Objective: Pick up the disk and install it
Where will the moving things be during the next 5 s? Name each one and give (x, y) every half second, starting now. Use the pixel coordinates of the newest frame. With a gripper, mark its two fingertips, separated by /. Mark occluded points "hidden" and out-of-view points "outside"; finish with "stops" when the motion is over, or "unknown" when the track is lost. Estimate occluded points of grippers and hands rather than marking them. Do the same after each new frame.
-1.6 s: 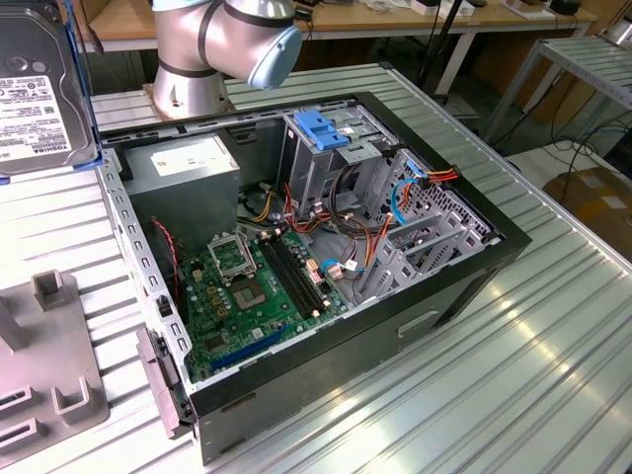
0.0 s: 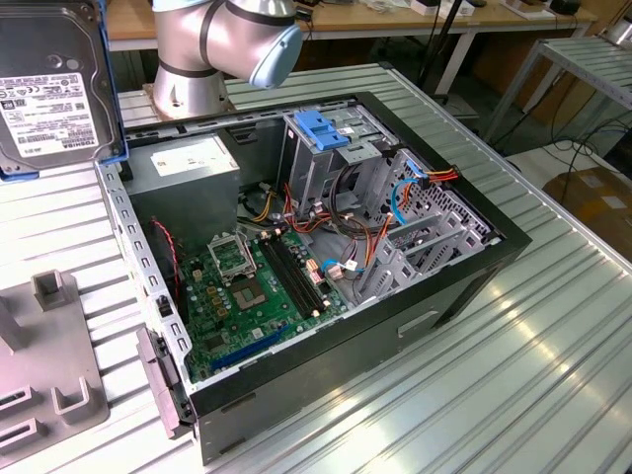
hard disk in blue caddy: (50, 83) (60, 82) (69, 81) (78, 80) (87, 79) (98, 79) (111, 78) (120, 79) (131, 81) (141, 84) (155, 84)
gripper: outside outside/(0, 69) (13, 49)/(17, 67) (25, 48)/(29, 66) (37, 47)/(41, 65) (54, 46)/(60, 63) (69, 44)/(75, 62) (80, 44)/(86, 61) (90, 49)/(97, 66) (101, 53)/(109, 70) (117, 52)/(126, 69)

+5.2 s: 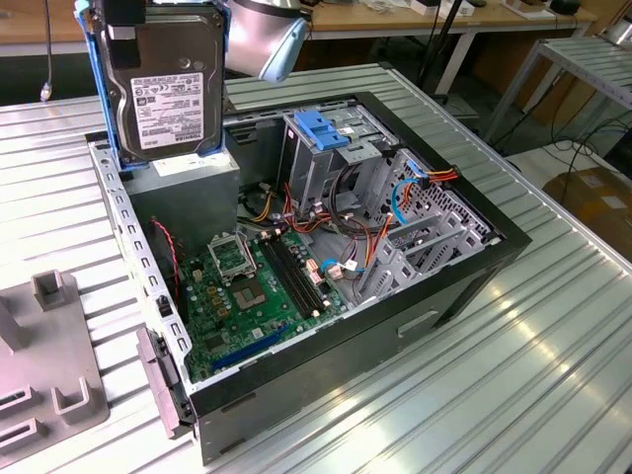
hard disk in blue caddy: (161, 84) (177, 83) (204, 82) (237, 83) (239, 84) (241, 86) (243, 87) (245, 89) (248, 94) (253, 100) (258, 107)
gripper: (125, 51)/(134, 68) (146, 50)/(155, 66) (174, 48)/(184, 64) (206, 51)/(217, 67) (208, 51)/(219, 66) (209, 51)/(220, 67) (210, 53)/(221, 68) (212, 56)/(223, 72) (217, 61)/(228, 78) (222, 68)/(234, 85) (228, 76)/(241, 93)

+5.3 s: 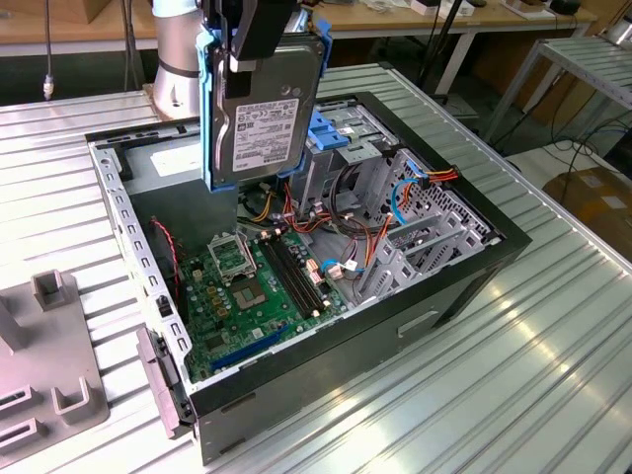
hard disk in blue caddy: (262, 111) (277, 113) (291, 115) (304, 116) (322, 114) (327, 117) (335, 120) (346, 125) (358, 130) (368, 139) (376, 147)
gripper: (231, 80)/(244, 98) (241, 88)/(254, 106) (253, 87)/(267, 106) (278, 84)/(292, 102) (295, 82)/(309, 99) (302, 85)/(317, 103) (307, 89)/(322, 106) (316, 93)/(332, 111) (334, 96)/(350, 114) (345, 107)/(362, 125) (352, 113)/(369, 132)

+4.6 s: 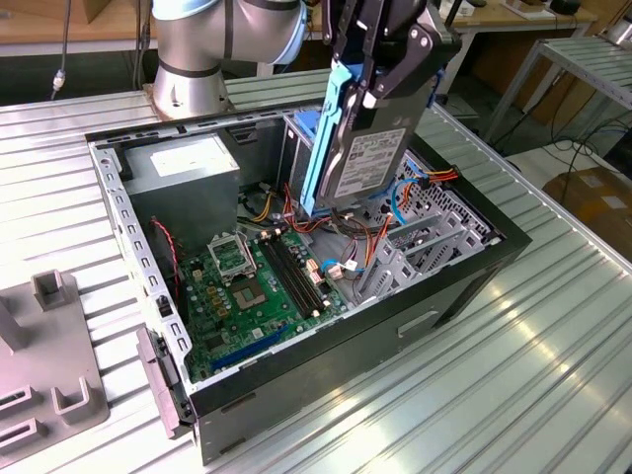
hard disk in blue caddy: (370, 141) (377, 149) (385, 158) (393, 167) (404, 167) (416, 166) (427, 166) (436, 166) (442, 165) (448, 164) (450, 164)
gripper: (346, 108)/(363, 126) (354, 115)/(371, 134) (362, 123)/(380, 142) (370, 131)/(389, 151) (377, 137)/(396, 157) (388, 140)/(408, 160) (414, 134)/(434, 154) (429, 132)/(448, 151) (439, 132)/(458, 150) (444, 132)/(464, 150) (444, 132)/(464, 150)

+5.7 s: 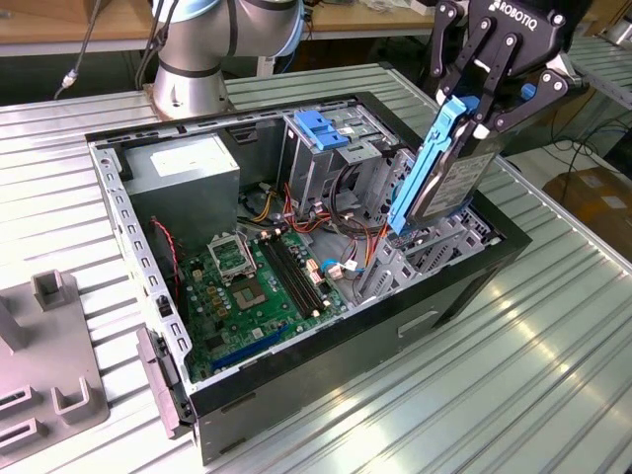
hard disk in blue caddy: (450, 164) (452, 166) (455, 168) (454, 171) (453, 174) (452, 175) (451, 176) stops
gripper: (444, 133)/(464, 151) (445, 135)/(464, 153) (449, 138)/(468, 155) (450, 141)/(468, 158) (449, 144)/(468, 161) (447, 145)/(466, 163) (445, 146)/(464, 163) (445, 148)/(463, 165) stops

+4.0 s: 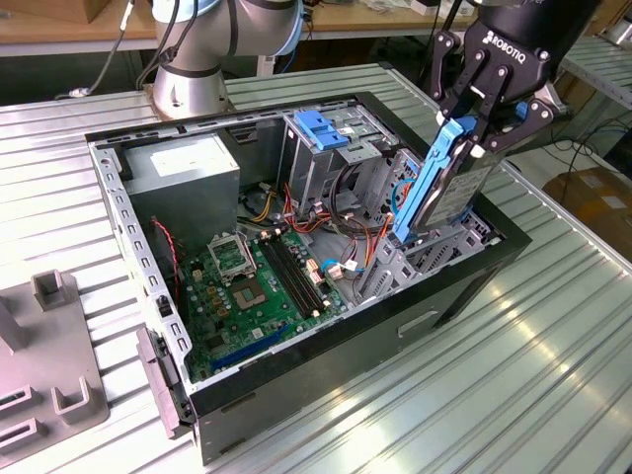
hard disk in blue caddy: (449, 179) (449, 179) (448, 180) (447, 181) (447, 182) (446, 183) (446, 183) (445, 183) (445, 184) (443, 187) (440, 192)
gripper: (444, 149)/(462, 166) (443, 150)/(461, 167) (443, 151)/(461, 168) (442, 152)/(460, 169) (442, 153)/(459, 170) (441, 154)/(459, 171) (441, 154)/(459, 171) (441, 154)/(458, 171) (440, 155)/(458, 172) (438, 158)/(456, 175) (436, 162)/(453, 179)

